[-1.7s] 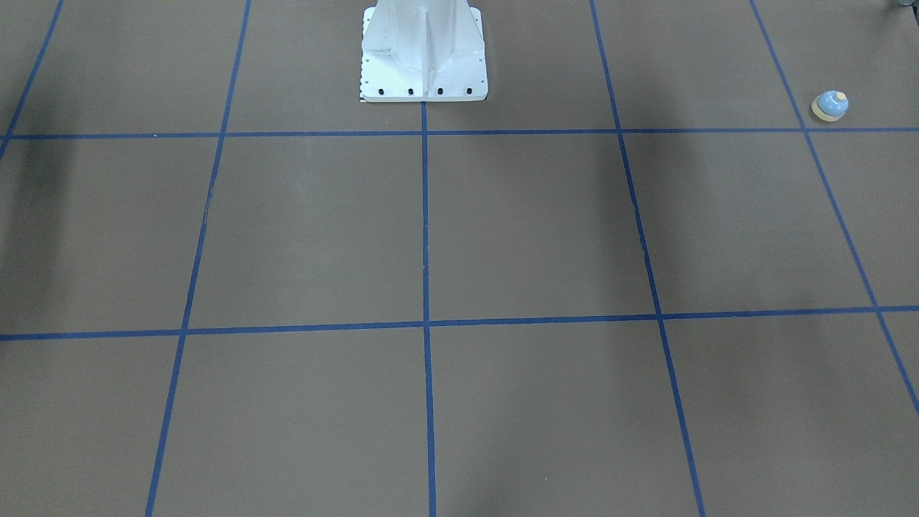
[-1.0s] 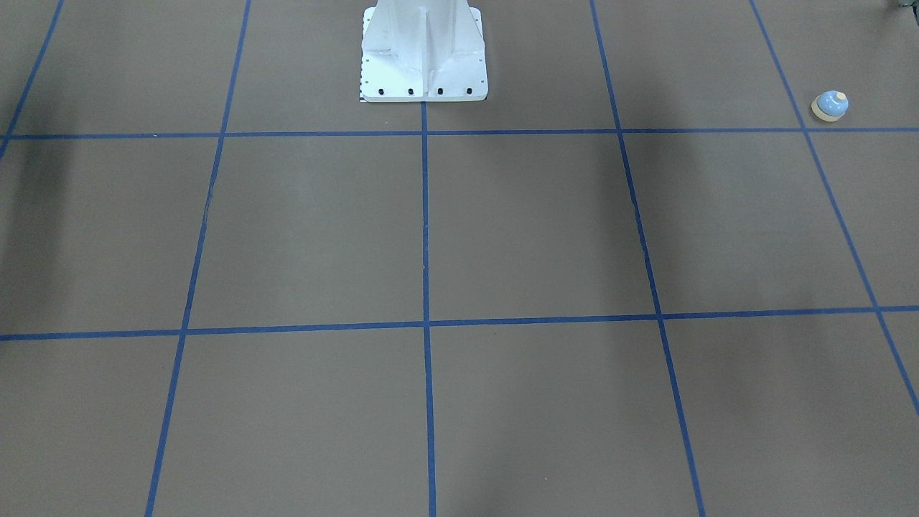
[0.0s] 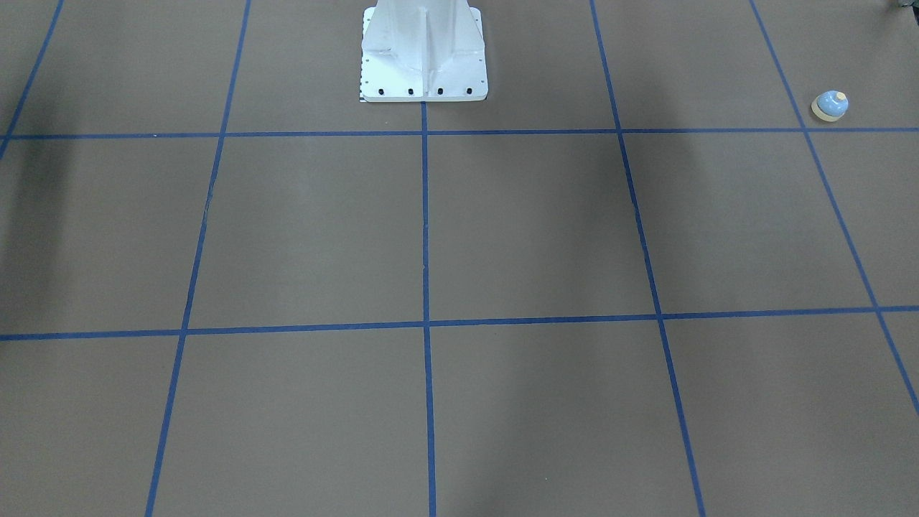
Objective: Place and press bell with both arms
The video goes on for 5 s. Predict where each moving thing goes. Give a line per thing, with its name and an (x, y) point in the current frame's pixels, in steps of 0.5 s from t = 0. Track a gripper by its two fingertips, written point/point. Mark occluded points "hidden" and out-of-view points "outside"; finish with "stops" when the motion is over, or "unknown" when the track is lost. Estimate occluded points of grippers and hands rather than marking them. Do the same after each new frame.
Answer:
robot's left gripper: outside outside/(906, 75) (901, 42)/(870, 83) (865, 46)/(848, 92) (853, 60)/(856, 104) (824, 79)/(839, 116) (810, 99)/(827, 133) (825, 90)/(843, 125) (831, 84)/(852, 117) stops

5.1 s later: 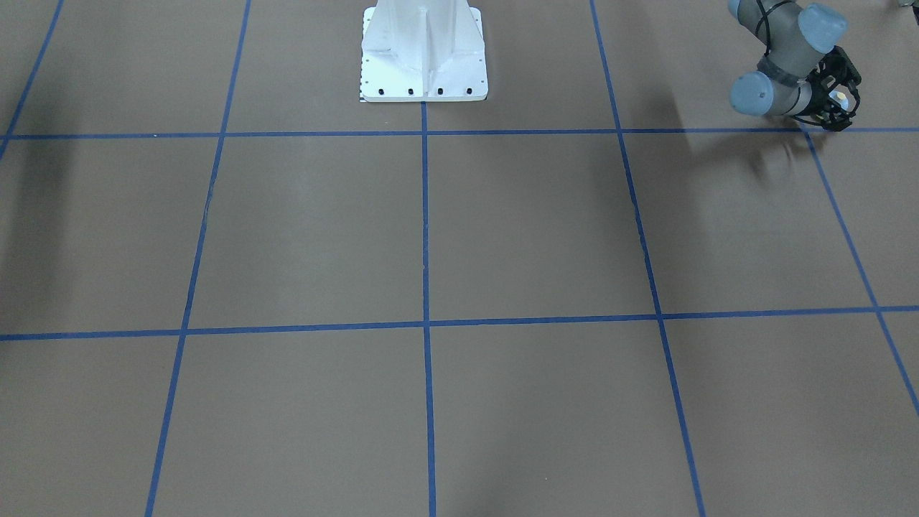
blue call bell: (830, 106) (830, 106) (830, 104) (831, 102) (831, 101) hidden hidden hidden (888, 259) (751, 281) (614, 304)
robot's left gripper: (829, 83)/(849, 116) (823, 84)/(841, 116) (825, 82)/(842, 115) (829, 82)/(845, 113) (843, 79)/(854, 102) (880, 58)/(888, 84) outside outside (912, 260)/(906, 293) (793, 339)/(767, 365) (634, 342)/(598, 348)

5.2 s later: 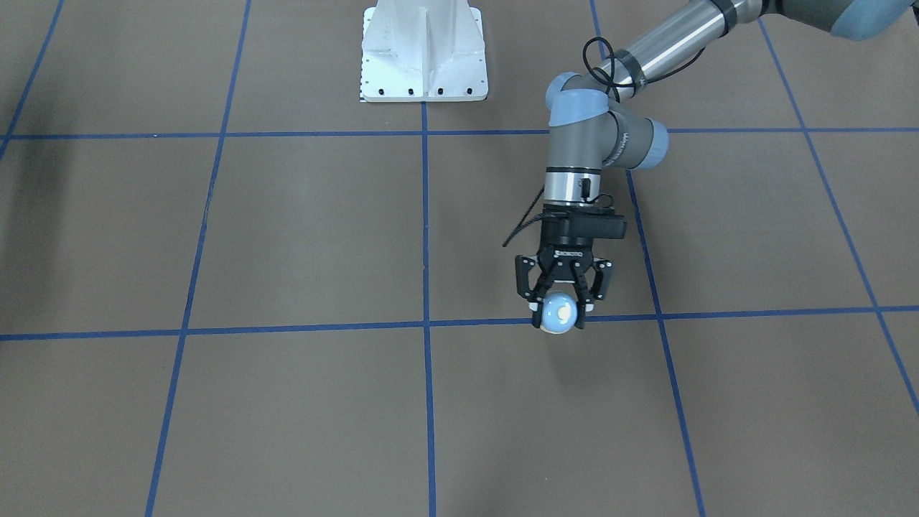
blue call bell: (559, 313) (500, 303) (442, 294) (409, 287) (405, 283) (401, 279) stops
robot's left gripper: (577, 329)/(540, 329) (465, 318)/(428, 308) (432, 312)/(396, 300) (415, 303)/(381, 292) (410, 300)/(378, 288) (409, 298)/(375, 285) (408, 288)/(359, 269) (408, 294)/(353, 271) (527, 331)/(466, 313) (676, 324)/(614, 307) (818, 307)/(752, 292)
robot's right gripper: outside outside outside outside outside outside outside outside outside (91, 264)/(31, 273) (272, 252)/(215, 256)

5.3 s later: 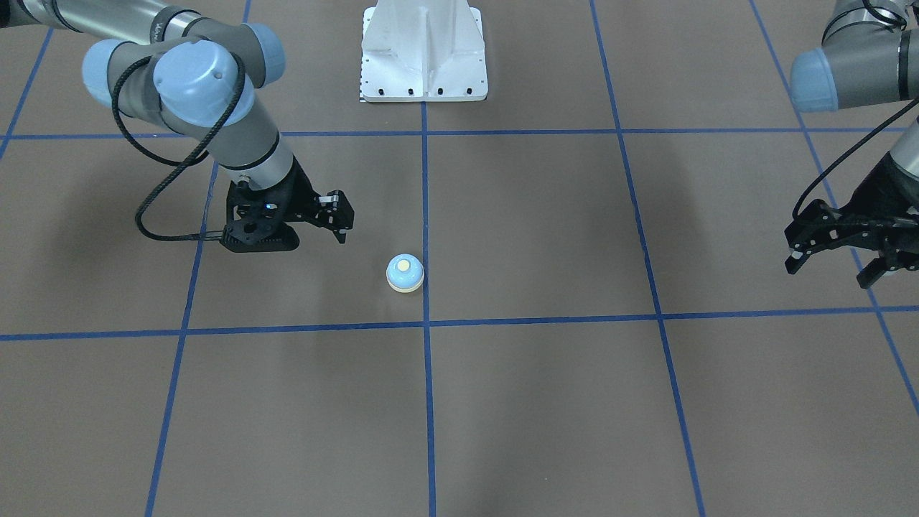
robot's left gripper: (856, 285)/(790, 271) (871, 273)/(805, 260) (887, 244)/(819, 235) (902, 229)/(832, 220) (903, 229)/(834, 220) (904, 229)/(834, 220) (904, 229)/(835, 221) (904, 229)/(834, 220) (908, 227)/(839, 219) outside/(885, 206) outside
robot's right gripper: (343, 240)/(291, 242) (385, 254)/(353, 254) (400, 255)/(382, 256) (410, 264)/(399, 265) (403, 272)/(400, 272) (404, 272)/(404, 272) (402, 271)/(402, 271) (403, 271)/(403, 271) (385, 253)/(370, 253) (274, 233)/(222, 235) (95, 235)/(28, 240)

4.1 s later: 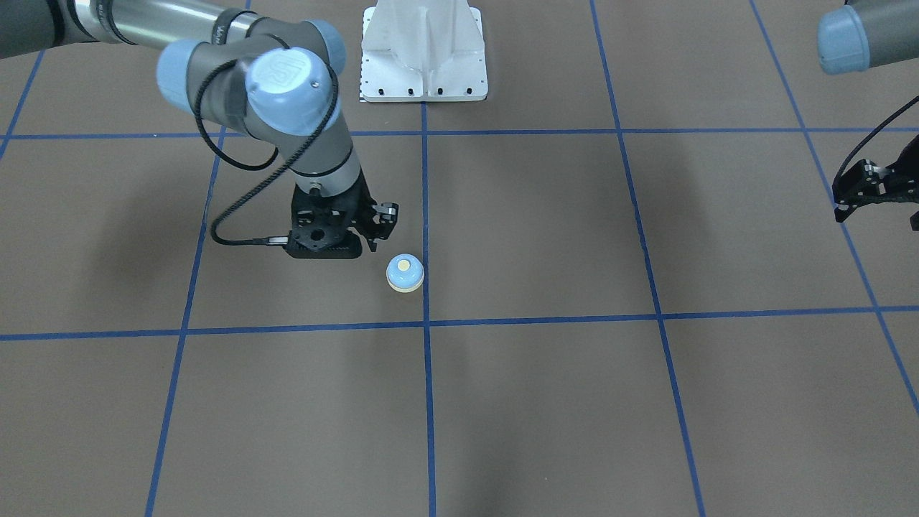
robot's left gripper: (910, 226)/(841, 218) outside/(899, 205) outside outside outside stops
robot's right gripper: (374, 249)/(355, 249) (250, 232)/(191, 235) (72, 235)/(5, 238) outside outside outside outside stops

